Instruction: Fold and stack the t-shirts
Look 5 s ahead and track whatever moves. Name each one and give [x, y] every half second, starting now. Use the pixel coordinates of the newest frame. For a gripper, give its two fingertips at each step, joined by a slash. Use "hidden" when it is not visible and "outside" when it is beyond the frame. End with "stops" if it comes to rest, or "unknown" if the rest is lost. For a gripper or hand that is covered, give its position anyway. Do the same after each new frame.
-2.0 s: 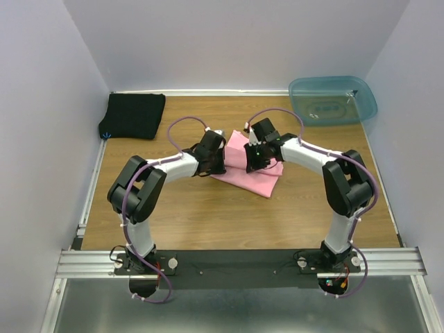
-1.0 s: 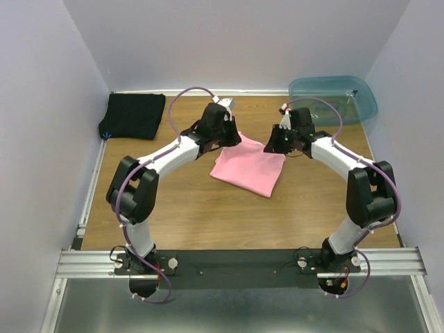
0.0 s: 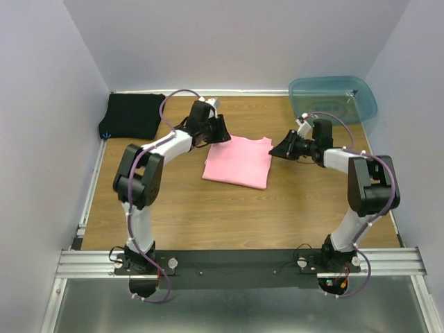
robot's left gripper: [223, 139]/[231, 138] [215, 166]/[219, 165] [210, 171]/[217, 168] [215, 145]/[218, 143] [207, 149]/[210, 147] [177, 130]/[196, 122] [148, 163]/[169, 153] [148, 170]/[169, 160] [157, 171]/[178, 162] [186, 171]/[202, 162] [207, 171]/[220, 161]
robot's right gripper: [269, 153]/[271, 154] [252, 182]/[254, 183] [263, 173]/[264, 174] [257, 136]/[258, 137] [257, 145]/[258, 146] [239, 134]/[251, 133] [202, 182]/[216, 173] [206, 188]/[215, 181] [212, 183]/[212, 183] [217, 177]/[217, 177] [217, 175]/[217, 175]

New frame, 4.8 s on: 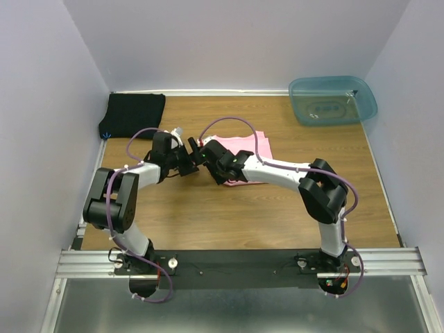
pink t-shirt: [240, 159] [240, 159] [239, 160] [219, 140] [193, 124] [174, 115] [178, 107] [156, 109] [137, 112] [134, 114] [128, 114]
robot's left gripper: [200, 168]/[213, 159] [211, 170]/[223, 159] [218, 165]/[222, 161] [215, 151]/[215, 151] [175, 110]/[175, 110] [151, 105]/[151, 105] [158, 96]/[158, 96] [125, 100]/[125, 100] [108, 99]/[108, 99] [100, 115]/[115, 112] [107, 113]/[127, 105]
robot's right gripper: [218, 177]/[218, 177] [215, 174]/[215, 174] [213, 175]/[213, 175] [212, 176]/[231, 168] [247, 190]/[270, 181] [246, 200]/[268, 190] [239, 194]/[260, 182] [235, 186]/[256, 175] [234, 185]/[254, 173] [235, 184]/[256, 172] [244, 178]/[266, 169]

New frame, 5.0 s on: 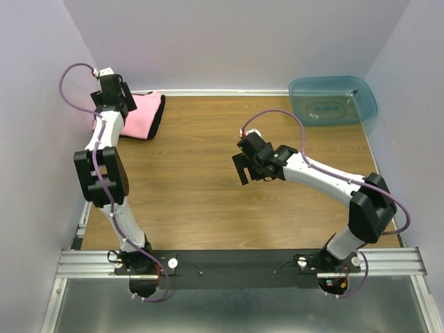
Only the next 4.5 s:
robot's left gripper: [107, 113]/[127, 105] [132, 138]/[149, 127] [137, 146]/[146, 131] [142, 141]/[146, 129] [145, 138]/[146, 131] [152, 131]/[152, 131] [154, 137]/[156, 122] [118, 114]/[136, 101] [45, 185]/[72, 163] [53, 203]/[77, 179]
robot's right gripper: [244, 178]/[266, 169] [248, 179]/[270, 171] [252, 180]/[275, 174] [253, 181]/[277, 175] [253, 180]/[277, 174] [254, 180]/[278, 174] [256, 179]/[279, 173] [307, 147]/[332, 153] [363, 140]/[391, 157] [372, 162]/[402, 178]

